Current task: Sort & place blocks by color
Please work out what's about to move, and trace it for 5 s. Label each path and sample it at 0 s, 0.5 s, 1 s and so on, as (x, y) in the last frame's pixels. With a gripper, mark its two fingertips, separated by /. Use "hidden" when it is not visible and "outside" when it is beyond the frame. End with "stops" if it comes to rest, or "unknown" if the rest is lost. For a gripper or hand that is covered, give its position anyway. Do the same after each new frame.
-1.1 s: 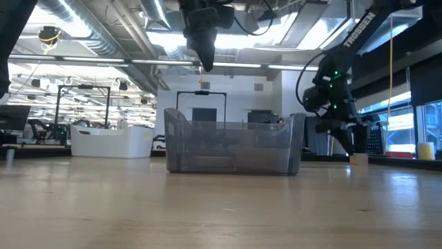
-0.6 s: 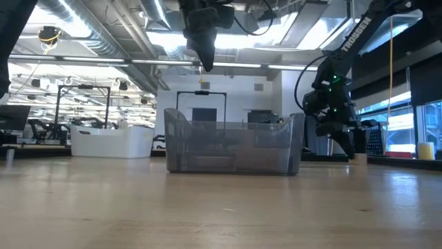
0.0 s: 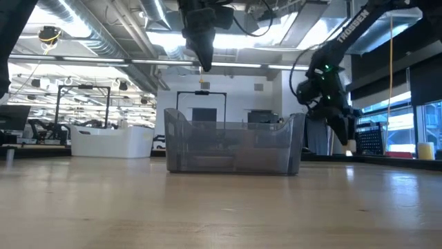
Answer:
small wooden block: (349, 145) (310, 111) (285, 88) (275, 112) hidden hidden hidden hidden hidden hidden hidden
robot's left gripper: (208, 71)/(209, 70) (188, 67)/(187, 65) (171, 45)/(171, 42) (168, 34)/(169, 31) (167, 34)/(167, 31) (156, 37)/(156, 35) (147, 22)/(147, 22) outside outside outside outside
robot's right gripper: (345, 145)/(349, 145) (311, 108)/(311, 110) (283, 72)/(276, 79) (279, 110)/(272, 115) (285, 120)/(270, 127) (267, 104)/(261, 107) (264, 59)/(264, 59) outside outside outside outside

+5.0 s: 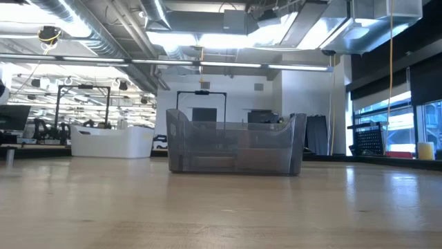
robot's left gripper: outside outside (112, 14)/(112, 14) (123, 39)/(123, 39) (126, 63)/(126, 63) stops
robot's right gripper: outside outside (357, 13)/(357, 13) (343, 40)/(343, 40) (345, 43)/(345, 43) stops

